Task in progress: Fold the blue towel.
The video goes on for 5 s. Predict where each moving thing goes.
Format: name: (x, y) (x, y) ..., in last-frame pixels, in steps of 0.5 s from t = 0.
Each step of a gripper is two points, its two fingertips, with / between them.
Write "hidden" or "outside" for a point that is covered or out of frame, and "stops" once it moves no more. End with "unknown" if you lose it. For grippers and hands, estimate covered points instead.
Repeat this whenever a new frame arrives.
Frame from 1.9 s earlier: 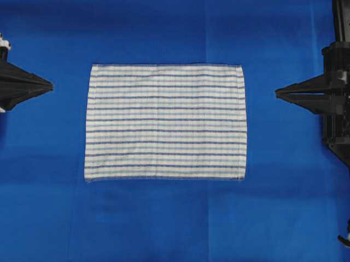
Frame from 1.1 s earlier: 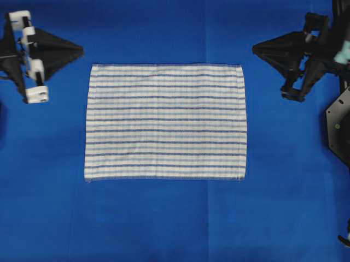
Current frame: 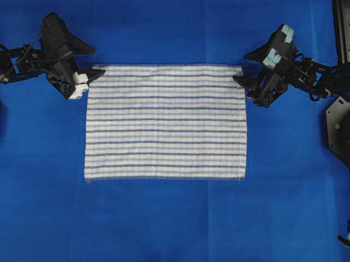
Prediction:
blue-and-white striped towel: (166, 122) (166, 120) (166, 118) (167, 118) (167, 126) (167, 137) (166, 143) (166, 147) stops
robot's left gripper: (94, 51)/(104, 74) (100, 63)/(103, 68) (103, 66)/(104, 68) (99, 63)/(100, 66) (100, 88)/(100, 91) (99, 124)/(99, 127) (101, 140)/(101, 143) (103, 156)/(102, 159) (103, 152)/(96, 180) (102, 139)/(97, 170) (102, 115)/(100, 146)
robot's right gripper: (234, 78)/(247, 60) (237, 73)/(239, 69) (236, 71)/(237, 70) (245, 69)/(246, 67) (244, 85)/(245, 83) (243, 119)/(244, 118) (237, 143)/(237, 142) (236, 158)/(236, 157) (238, 169)/(238, 166) (231, 178)/(235, 146) (234, 143)/(242, 114)

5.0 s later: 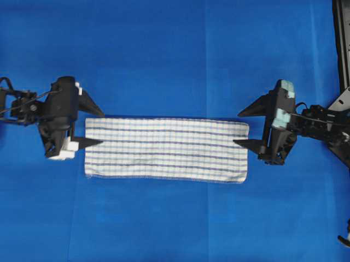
blue-and-white striped towel: (166, 149) (166, 149) (166, 146) (167, 129) (169, 128) (173, 108) (194, 103) (204, 97) (201, 98) (189, 107) (174, 106)
robot's left gripper: (102, 113)/(100, 144) (101, 114)/(101, 133) (99, 122)/(99, 125) (98, 115)/(98, 118) (93, 122)/(93, 125) (126, 142)/(126, 145) (181, 171)/(181, 174) (218, 171)/(218, 174) (209, 167)/(209, 170) (180, 165)/(180, 168) (163, 153)/(167, 180)
robot's right gripper: (234, 143)/(243, 113) (234, 138)/(243, 113) (237, 128)/(237, 126) (240, 126)/(240, 125) (245, 127)/(245, 125) (235, 78)/(236, 77) (213, 37)/(214, 35) (199, 18)/(200, 17) (198, 21)/(198, 19) (184, 27)/(185, 26) (167, 34)/(172, 25)

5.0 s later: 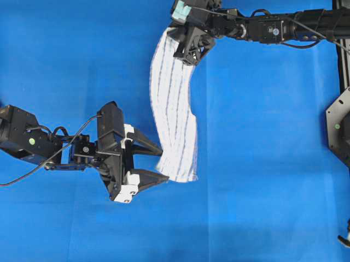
blue-and-white striped towel: (173, 106) (165, 107) (164, 107) (164, 107) (164, 107) (164, 107) (163, 105) (163, 102) (163, 101) (164, 103) (163, 125)
robot's left gripper: (162, 152)/(167, 180) (140, 151)/(144, 184) (120, 129)/(121, 165) (124, 33)/(137, 68) (138, 7)/(155, 37) (142, 13)/(158, 40) (149, 27)/(150, 30) (149, 28)/(150, 30) (150, 23)/(151, 26) (144, 35)/(146, 39) (144, 76)/(145, 80)
robot's right gripper: (167, 34)/(172, 25) (159, 45)/(172, 14) (170, 38)/(183, 5) (188, 43)/(203, 10) (191, 47)/(207, 18) (184, 50)/(200, 24) (188, 42)/(190, 37) (188, 41)/(189, 39) (194, 30)/(195, 29) (192, 41)/(193, 40) (192, 88)/(192, 86)

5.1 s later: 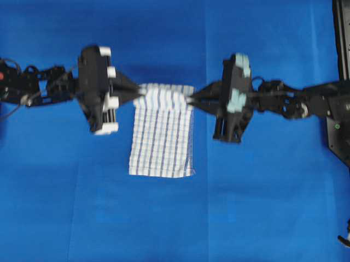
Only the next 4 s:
blue-and-white striped towel: (162, 131) (162, 136) (162, 138) (162, 139) (162, 140) (162, 142) stops
robot's left gripper: (144, 89)/(144, 93) (140, 130)/(140, 134) (140, 141)/(140, 145) (139, 148)/(139, 152) (138, 139)/(136, 173) (123, 129)/(118, 168) (89, 108)/(83, 150) (62, 102)/(54, 144) unknown
robot's right gripper: (190, 101)/(191, 99) (188, 133)/(189, 132) (186, 145)/(186, 143) (185, 154)/(186, 152) (181, 171)/(191, 137) (199, 159)/(207, 123) (239, 143)/(243, 103) (271, 134)/(273, 95) unknown

